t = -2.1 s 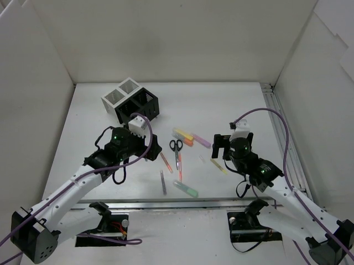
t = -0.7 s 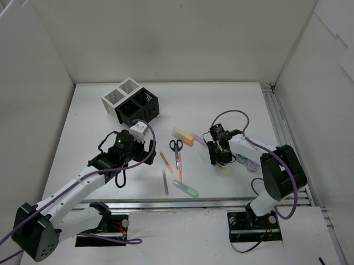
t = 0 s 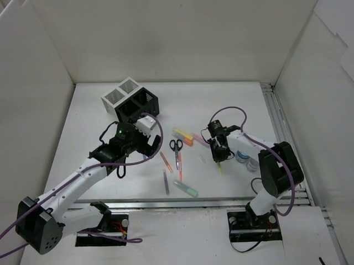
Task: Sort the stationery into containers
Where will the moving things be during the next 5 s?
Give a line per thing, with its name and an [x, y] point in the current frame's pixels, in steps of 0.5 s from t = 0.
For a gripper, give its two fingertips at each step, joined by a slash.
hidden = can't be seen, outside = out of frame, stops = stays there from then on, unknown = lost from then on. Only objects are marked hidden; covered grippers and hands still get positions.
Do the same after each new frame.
thin yellow pen: [219, 165] [239, 142] [243, 146] [243, 147] [243, 147] [242, 147] [243, 146] [234, 137] [213, 122] [198, 117] [196, 118]
clear pen cap: [201, 158] [201, 158] [201, 158] hidden hidden hidden hidden hidden [199, 137] [194, 138] [192, 136]
robot's left gripper: [142, 134]/[158, 146] [183, 133]/[186, 152] [202, 144]/[193, 161] [204, 155]/[195, 166] [204, 157]/[199, 163] [202, 161]/[201, 162] [202, 164]/[201, 164] [207, 135]/[207, 136] [197, 144]/[197, 145] [192, 139]/[192, 139] [191, 136]/[192, 136]
robot's right gripper: [217, 161]/[218, 161] [238, 137]/[239, 137] [242, 144]/[243, 144] [242, 144]/[243, 144] [241, 144]/[242, 144] [241, 145]/[242, 146] [241, 145]/[242, 145] [242, 136]/[242, 136] [206, 120]/[206, 120] [197, 115]/[197, 115] [193, 116]/[194, 116]

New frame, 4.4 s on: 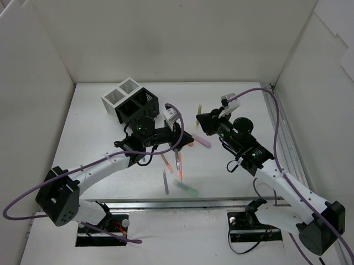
thin yellow pen: [199, 116] [197, 117] [195, 118] [193, 118] [192, 118] [191, 118] [191, 118] [190, 120] [189, 121] [186, 121] [183, 121]
clear pen cap: [194, 139] [193, 136] [191, 134] [190, 133] [190, 134] [189, 135] [189, 134] [188, 134] [186, 134] [183, 132] [180, 130]
robot's left gripper: [193, 139]/[194, 139] [191, 136]/[192, 137] [190, 135]/[190, 136] [189, 135]/[190, 136] [189, 136]/[189, 137] [189, 137]/[189, 137] [188, 136]/[188, 137] [188, 136]/[188, 136] [186, 134]/[187, 135] [183, 133]/[184, 134] [179, 129]/[180, 130]
robot's right gripper: [197, 116]/[198, 115] [194, 115]/[195, 115] [193, 117]/[194, 117] [194, 114]/[195, 114] [192, 113]/[193, 113] [190, 117]/[190, 117] [190, 117]/[191, 117] [188, 119]/[189, 118] [188, 120]/[189, 120] [184, 121]/[185, 121] [182, 121]/[183, 121]

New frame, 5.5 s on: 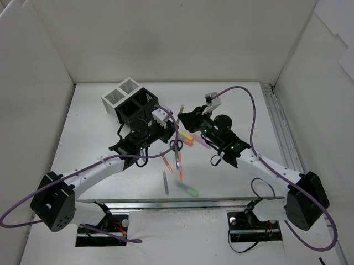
thin yellow pen: [180, 117] [176, 119] [171, 121] [176, 117] [183, 122] [190, 129] [186, 142] [183, 152] hidden hidden hidden
clear pen cap: [178, 126] [174, 127] [169, 129] [173, 126] [180, 132] [189, 141] [186, 152] [183, 160] hidden hidden hidden
robot's left gripper: [178, 124]/[178, 125] [174, 126]/[175, 126] [169, 127]/[170, 128] [174, 124]/[174, 125] [175, 115]/[179, 120] [159, 114]/[175, 133] [173, 139]/[175, 161] [182, 142]/[179, 161] [184, 144]/[183, 148] stops
robot's right gripper: [178, 117]/[178, 117] [174, 120]/[175, 120] [170, 122]/[171, 122] [175, 116]/[176, 116] [181, 127]/[182, 127] [188, 130]/[189, 130] [182, 145]/[182, 146] [179, 143]/[179, 143] [178, 145]/[179, 146] stops

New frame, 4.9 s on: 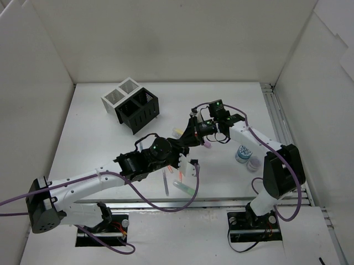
robot's left gripper: [183, 143]/[182, 148] [181, 142]/[181, 142] [158, 118]/[158, 118] [126, 89]/[126, 90] [129, 99]/[129, 99] [127, 107]/[135, 108] [120, 97]/[138, 100] [124, 141]/[143, 138] [131, 148]/[147, 145] [140, 147]/[144, 147] [144, 144]/[144, 143]
robot's right gripper: [177, 146]/[177, 146] [182, 126]/[188, 135] [213, 108]/[220, 122] [228, 116]/[242, 126] [228, 121]/[243, 131] [228, 124]/[243, 133] [230, 128]/[245, 137] [228, 135]/[244, 143] [229, 137]/[246, 145] [229, 138]/[247, 146] [228, 136]/[245, 143]

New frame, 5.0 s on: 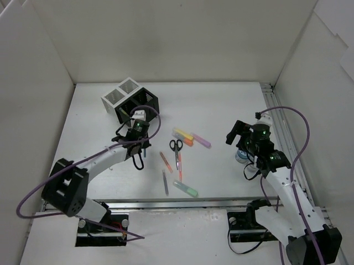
thin blue pen: [145, 147] hidden hidden hidden hidden hidden hidden [132, 111] stops
robot's left gripper: [144, 141]/[145, 141] [123, 102]/[124, 102] [123, 100]/[124, 100] [115, 104]/[133, 99] [157, 112]/[165, 129] [174, 124]/[171, 143] [172, 144]/[166, 160] [171, 150]/[167, 163] [170, 156]/[167, 165] [169, 166]/[168, 166] [169, 166]/[169, 166]
robot's right gripper: [228, 136]/[245, 142] [217, 133]/[234, 137] [214, 132]/[231, 135] [206, 135]/[224, 136] [208, 143]/[226, 143] [213, 144]/[232, 145] [212, 148]/[230, 150] [212, 147]/[230, 150] [212, 148]/[230, 150] [213, 148]/[232, 150] [216, 144]/[234, 147]

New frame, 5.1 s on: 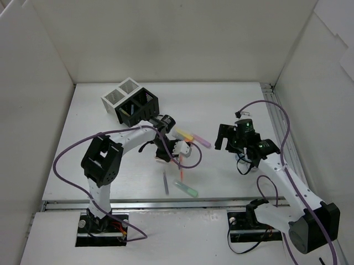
thin orange pen: [166, 160] [157, 113] [136, 95] [132, 100] hidden [131, 109] stops
robot's left gripper: [169, 161]/[169, 162] [159, 113]/[159, 114] [138, 88]/[138, 89] [132, 102]/[136, 102] [129, 106]/[147, 108] [149, 160]/[167, 161] [153, 173]/[168, 171] [165, 175]/[166, 175] [155, 156]/[156, 156] [120, 98]/[121, 97] [123, 91]/[124, 91]
robot's right gripper: [216, 144]/[234, 147] [218, 143]/[237, 146] [220, 142]/[239, 144] [221, 143]/[239, 145] [221, 144]/[239, 146] [219, 150]/[238, 154] [220, 150]/[238, 154] [221, 151]/[240, 155] [221, 151]/[240, 154] [220, 148]/[239, 152] [214, 150]/[232, 151]

